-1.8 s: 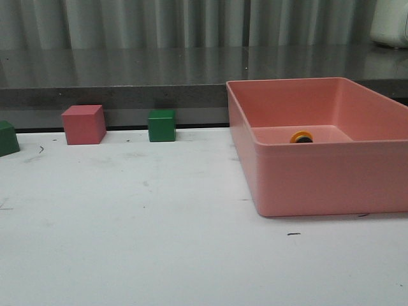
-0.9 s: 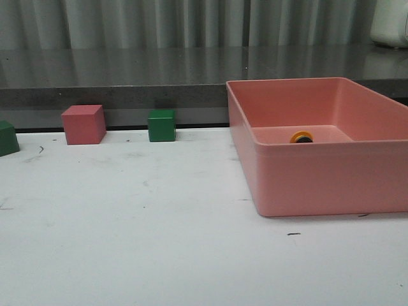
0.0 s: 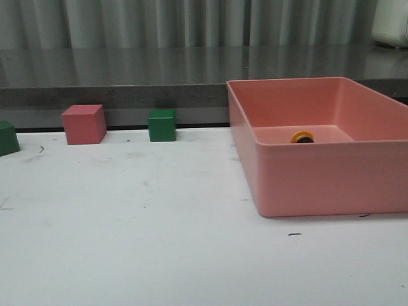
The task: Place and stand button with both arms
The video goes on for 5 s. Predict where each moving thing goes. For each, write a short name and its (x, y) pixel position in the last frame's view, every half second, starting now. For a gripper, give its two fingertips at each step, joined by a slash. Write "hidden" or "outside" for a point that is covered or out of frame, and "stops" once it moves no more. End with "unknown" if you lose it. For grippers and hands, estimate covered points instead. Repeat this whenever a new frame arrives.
yellow-capped push button: (307, 153) (307, 153) (307, 153) (307, 153) (307, 153) (307, 153) (310, 142) (318, 110) (297, 79) (161, 86) (129, 152)
robot's right gripper: outside outside outside outside (309, 76)/(355, 83) (288, 127)/(329, 133) (291, 157)/(330, 161) (299, 154)/(324, 156) (291, 72)/(318, 76) (121, 92)/(156, 96) (82, 158)/(116, 161)

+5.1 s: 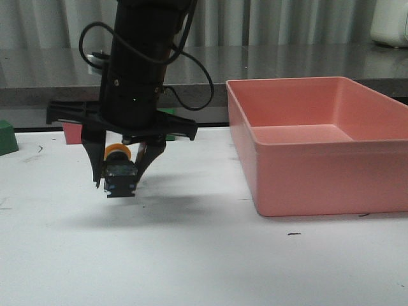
yellow-capped push button: (119, 171) (122, 197) stops
robot's left gripper: outside outside outside outside outside outside outside outside outside outside (51, 119)/(97, 116)
robot's right gripper: (97, 178)/(129, 180) (103, 205)/(134, 206) (91, 174)/(131, 175) (84, 93)/(84, 93) outside (396, 1)/(396, 1) outside outside outside stops

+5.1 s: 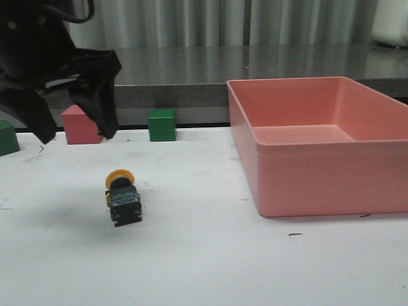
yellow-capped push button: (122, 198) (121, 198) (119, 198) (113, 184) (79, 143) (63, 136) (60, 156) (60, 183) stops
robot's left gripper: (61, 143)/(108, 141) (96, 193)/(141, 187) (108, 211)/(140, 205) (108, 202)/(134, 198) (75, 143)/(100, 142) (74, 135)/(96, 140) (59, 162)/(81, 170) (58, 196)/(80, 206) (58, 196)/(80, 206) (57, 196)/(79, 207) (54, 196)/(81, 210)

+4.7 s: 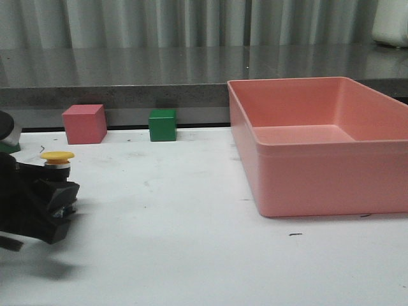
robot's left gripper: (57, 196)/(80, 207) (53, 196)/(82, 211) (48, 200)/(78, 216) (25, 146)/(63, 159) outside/(29, 54) outside outside stops

